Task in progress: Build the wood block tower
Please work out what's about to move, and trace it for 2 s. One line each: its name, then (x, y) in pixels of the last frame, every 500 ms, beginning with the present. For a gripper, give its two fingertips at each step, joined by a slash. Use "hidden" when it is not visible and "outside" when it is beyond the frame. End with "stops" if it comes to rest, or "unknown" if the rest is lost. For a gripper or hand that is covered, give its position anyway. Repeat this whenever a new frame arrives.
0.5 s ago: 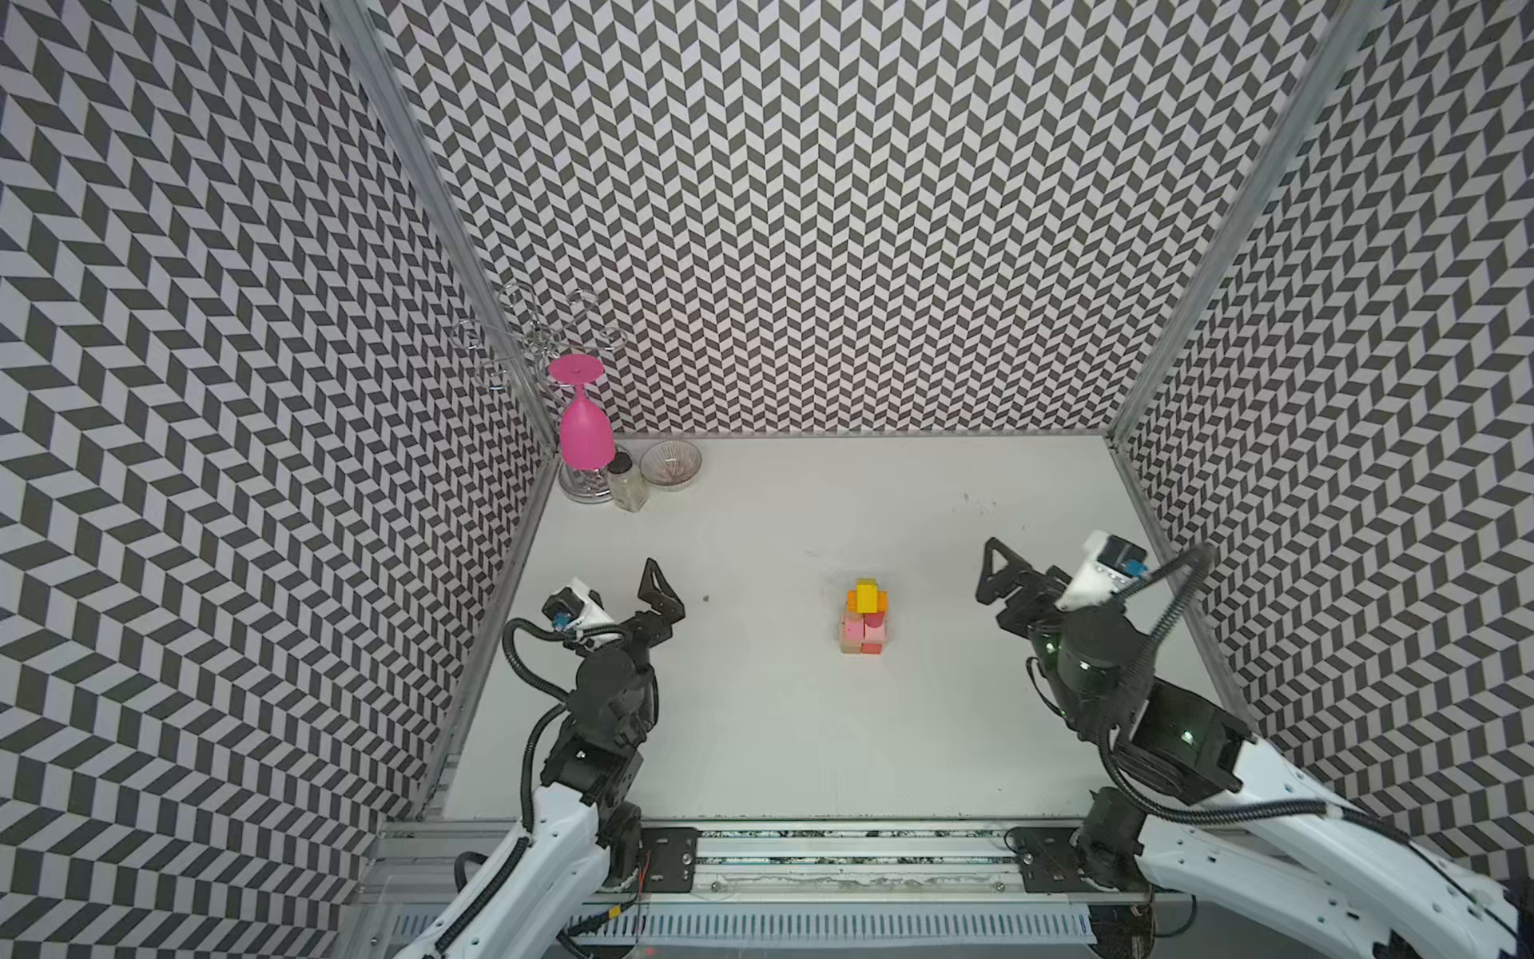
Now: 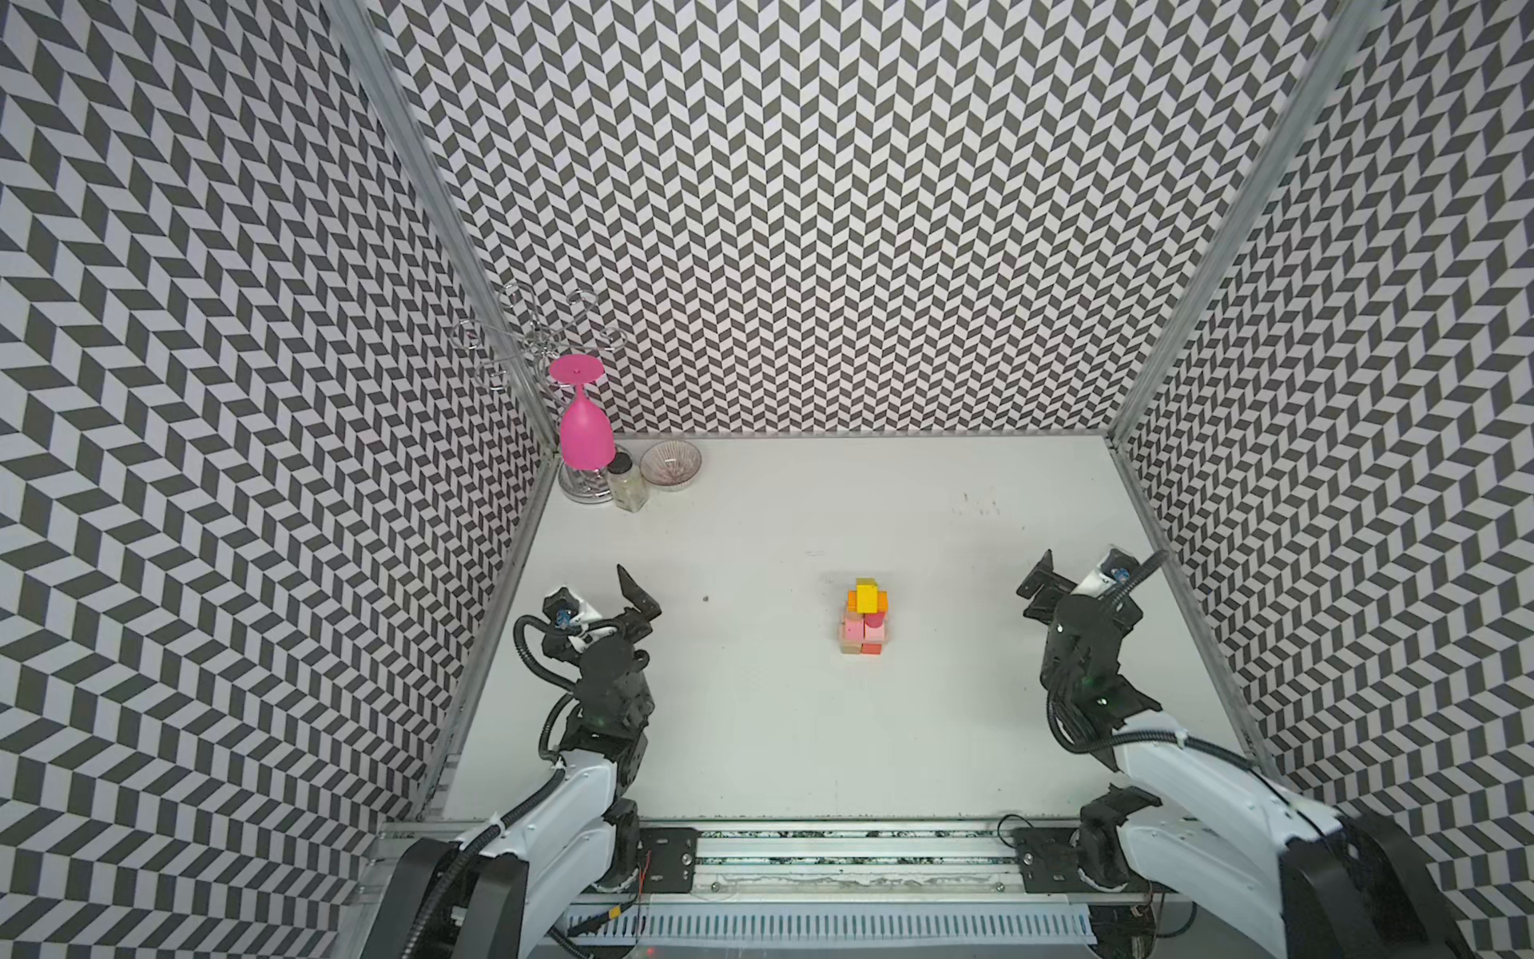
left gripper: (618, 563)/(554, 597) (628, 558)/(572, 576) (659, 544)/(594, 556) stops
right gripper: (1050, 549)/(1165, 551) (1047, 558)/(1139, 572) (1033, 554)/(1112, 563) stops

